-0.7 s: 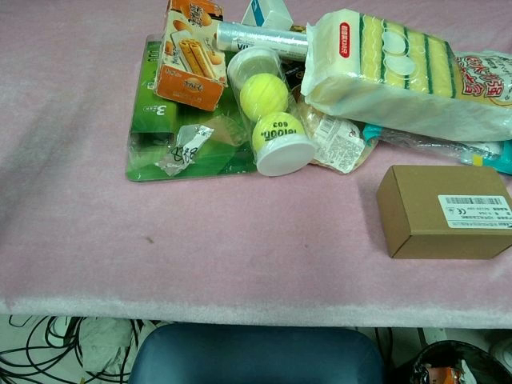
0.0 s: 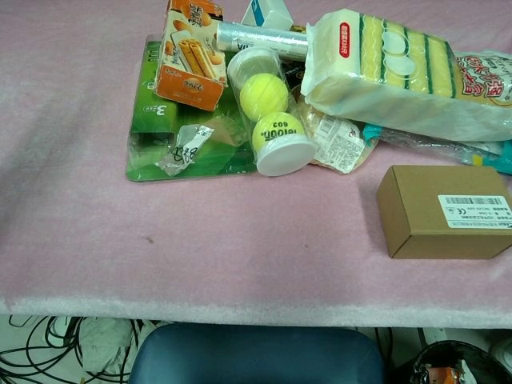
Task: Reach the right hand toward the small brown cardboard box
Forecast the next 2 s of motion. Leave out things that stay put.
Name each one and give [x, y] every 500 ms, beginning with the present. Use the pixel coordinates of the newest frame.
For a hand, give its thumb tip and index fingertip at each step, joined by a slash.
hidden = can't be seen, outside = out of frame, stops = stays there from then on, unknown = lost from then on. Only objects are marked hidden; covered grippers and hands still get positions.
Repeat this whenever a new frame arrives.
small brown cardboard box: [449, 212] [449, 212] [449, 212] [449, 214] [452, 223]
right robot hand: outside [510, 232]/[486, 94] [479, 262]/[415, 133] [451, 262]/[390, 152] [436, 262]/[385, 174]

